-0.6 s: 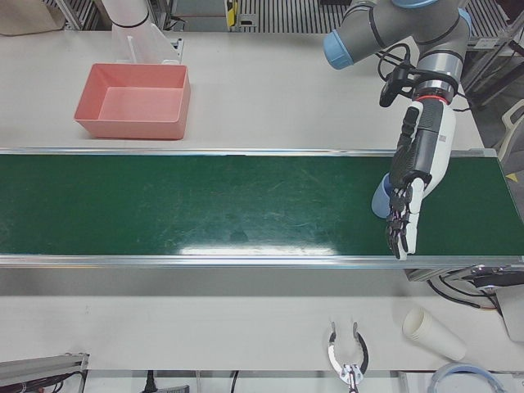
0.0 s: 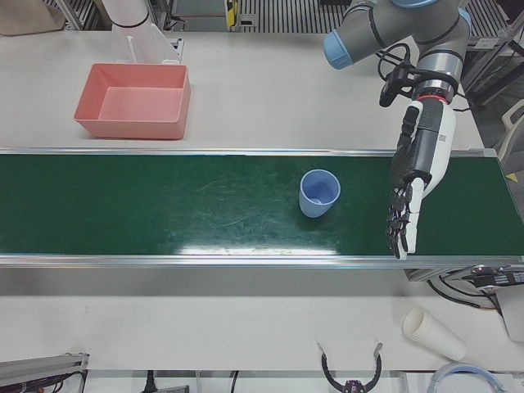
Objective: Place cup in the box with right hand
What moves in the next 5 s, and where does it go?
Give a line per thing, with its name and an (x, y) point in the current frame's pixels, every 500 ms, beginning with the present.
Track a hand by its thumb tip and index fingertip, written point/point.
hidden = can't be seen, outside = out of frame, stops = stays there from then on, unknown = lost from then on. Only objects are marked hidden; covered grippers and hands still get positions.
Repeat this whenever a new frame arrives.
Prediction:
blue plastic cup: (318, 193) (258, 193) (197, 192) (143, 192) (90, 192) hidden hidden hidden hidden hidden hidden

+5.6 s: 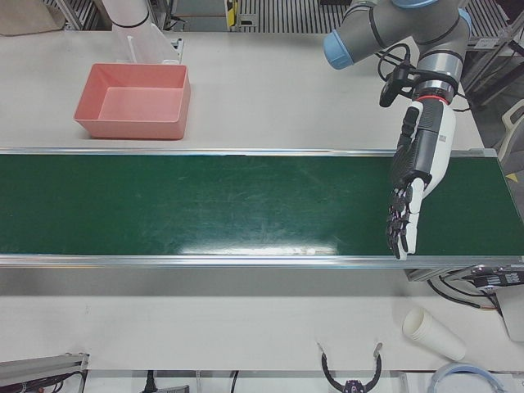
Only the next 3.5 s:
blue plastic cup: hidden hidden hidden (129, 106) (162, 108) (163, 110) (163, 113) (162, 115)
left robot hand: outside outside outside (74, 25)/(88, 90) (47, 29)/(52, 94) outside outside outside

